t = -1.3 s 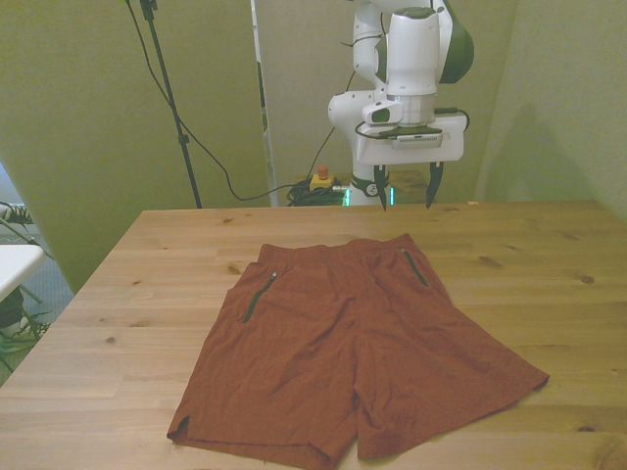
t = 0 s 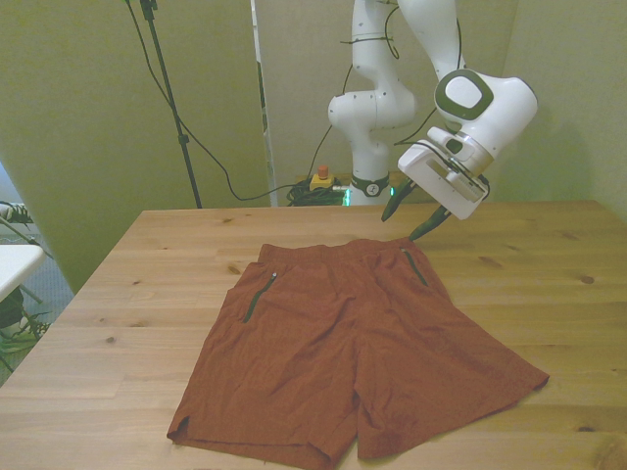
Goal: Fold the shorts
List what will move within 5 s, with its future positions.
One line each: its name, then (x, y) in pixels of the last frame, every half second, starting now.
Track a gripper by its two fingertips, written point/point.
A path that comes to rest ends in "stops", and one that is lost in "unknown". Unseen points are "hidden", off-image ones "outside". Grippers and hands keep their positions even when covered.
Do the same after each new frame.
rust-red shorts: (339, 356) (339, 356) (339, 356) (339, 356) (339, 356) (340, 352) (330, 347) (321, 346) (312, 349) (305, 352) (305, 352)
gripper: (387, 218)/(413, 236) (388, 224)/(413, 241) (380, 230)/(404, 247) (392, 239)/(405, 247) (398, 241)/(401, 243) (390, 217)/(390, 217) (348, 196)/(348, 196) (314, 208)/(314, 208) (267, 248)/(267, 248) (268, 248)/(274, 248) (286, 200)/(309, 200)

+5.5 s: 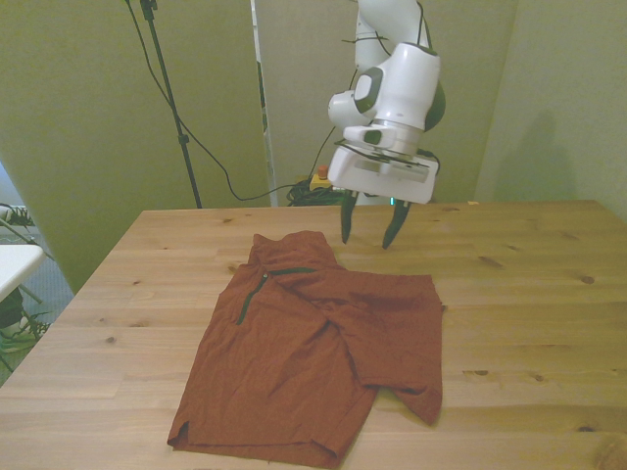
rust-red shorts: (305, 352) (305, 352) (305, 352) (305, 352) (304, 353) (304, 353) (303, 354) (299, 355) (289, 356) (276, 362) (262, 367)
gripper: (356, 241)/(379, 244) (392, 245)/(415, 257) (391, 259)/(414, 268) (382, 275)/(409, 284) (381, 288)/(409, 296) (389, 294)/(403, 298) (390, 300)/(393, 301) (367, 295)/(367, 295) (311, 278)/(311, 278) (238, 297)/(238, 297) (209, 312)/(209, 312)

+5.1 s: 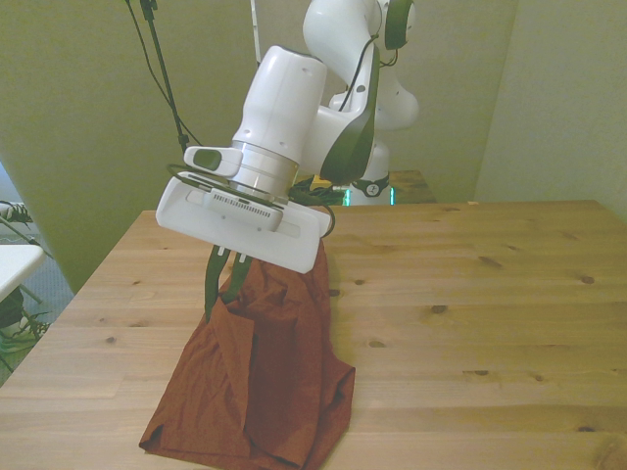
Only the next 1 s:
gripper: (212, 316)/(212, 316) (155, 301)/(164, 304) (193, 281)/(223, 287)

